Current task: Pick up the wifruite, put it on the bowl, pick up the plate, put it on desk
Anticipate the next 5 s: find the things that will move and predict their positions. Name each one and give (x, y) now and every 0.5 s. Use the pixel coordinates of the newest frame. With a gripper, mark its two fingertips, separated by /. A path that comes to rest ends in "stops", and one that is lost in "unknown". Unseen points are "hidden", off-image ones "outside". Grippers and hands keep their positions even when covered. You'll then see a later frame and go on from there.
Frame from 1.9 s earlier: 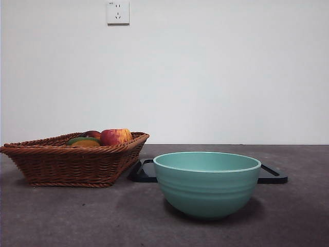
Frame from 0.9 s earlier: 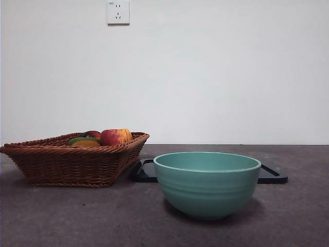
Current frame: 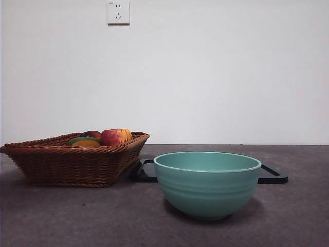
orange fruit: (85, 155) (85, 155) (85, 155) (85, 155) (85, 155) (85, 155) (123, 82) (163, 113) (201, 177) (209, 186) (209, 186)
left gripper: outside outside outside (49, 68)/(86, 48) (68, 139)/(104, 135) (73, 156)/(100, 154) (115, 82)/(147, 79) (156, 113)/(189, 112) (194, 177)/(226, 179) (197, 162)/(239, 160) (149, 32)/(184, 12)

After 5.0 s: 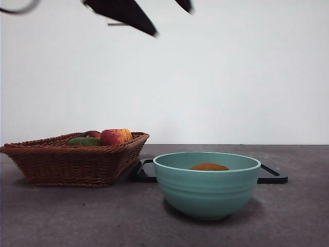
orange fruit: (209, 186) (209, 186) (209, 186) (209, 186) (209, 186) (207, 185) (199, 151) (199, 147) (202, 155) hidden hidden
teal bowl: (207, 184) (207, 184) (207, 184) (207, 184) (207, 184) (206, 183) (199, 148) (198, 144) (199, 153) stops
left gripper: (156, 34)/(191, 12) (37, 19)/(69, 6) (34, 54)/(58, 5) (35, 53)/(59, 4) (39, 51)/(62, 3) (39, 50)/(62, 3) (39, 50)/(62, 3) (36, 52)/(59, 4) (32, 55)/(56, 6) stops
right gripper: outside outside outside outside (249, 135)/(277, 148) (233, 167)/(247, 170) (227, 140)/(233, 142) (223, 136)/(229, 138) (222, 146)/(226, 147) (215, 145)/(232, 150) (230, 69)/(248, 75)

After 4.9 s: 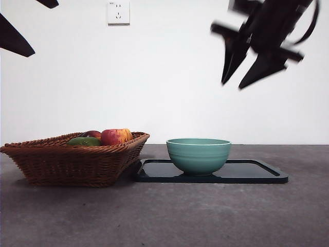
orange fruit: hidden hidden hidden hidden hidden hidden hidden hidden (191, 152) (192, 147) (192, 103)
teal bowl: (198, 156) (198, 156) (198, 156) (198, 156) (198, 156) (198, 156) (198, 156) (198, 156) (192, 152) (196, 154) (199, 156)
left gripper: (32, 55)/(56, 6) (33, 54)/(56, 6) (33, 54)/(56, 6) (35, 53)/(58, 6) (68, 40)/(93, 1) (150, 55)/(175, 29) (184, 113)/(208, 104) (192, 148)/(215, 147) (188, 155)/(206, 152) (187, 149)/(209, 146) (187, 104)/(213, 103)
right gripper: (223, 84)/(240, 89) (260, 12)/(280, 23) (293, 36)/(311, 51) (290, 34)/(306, 51) (289, 33)/(305, 50) (289, 33)/(305, 50) (291, 35)/(307, 52) (297, 40)/(314, 56) stops

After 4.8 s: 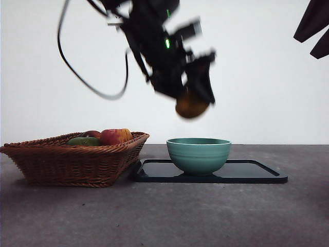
orange fruit: (192, 103) hidden (57, 14) (71, 90) (83, 149) (88, 153) stops
left gripper: (187, 104)/(213, 103) outside (48, 16)/(84, 15) (62, 90)/(93, 91) (72, 139)/(101, 139) (63, 94)/(97, 81) (33, 24)/(66, 0) (30, 22)/(62, 0) stops
right gripper: (297, 40)/(314, 56) (297, 40)/(314, 56) (297, 40)/(314, 56) (297, 40)/(314, 56) (297, 40)/(314, 56) (296, 39)/(312, 55) (291, 36)/(308, 52) (291, 35)/(308, 53) (260, 39)/(289, 55) (227, 107)/(253, 115) (219, 142)/(232, 147)

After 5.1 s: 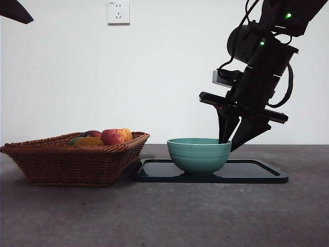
teal bowl: (199, 156) (201, 130) (213, 78) (212, 141) (209, 180) (208, 182) stops
left gripper: (30, 22)/(62, 0) (30, 22)/(62, 0) (29, 23)/(62, 0) (29, 23)/(62, 0) (29, 23)/(62, 0) (29, 23)/(62, 0) (29, 23)/(62, 0) (29, 23)/(62, 0) (34, 2)/(66, 0) (31, 0)/(64, 0) (31, 0)/(64, 0)
right gripper: (220, 148)/(229, 152) (226, 123)/(230, 124) (243, 67)/(249, 70) (240, 126)/(247, 128) (236, 165)/(245, 167) (240, 135)/(262, 139) (267, 45)/(296, 60) outside outside outside outside

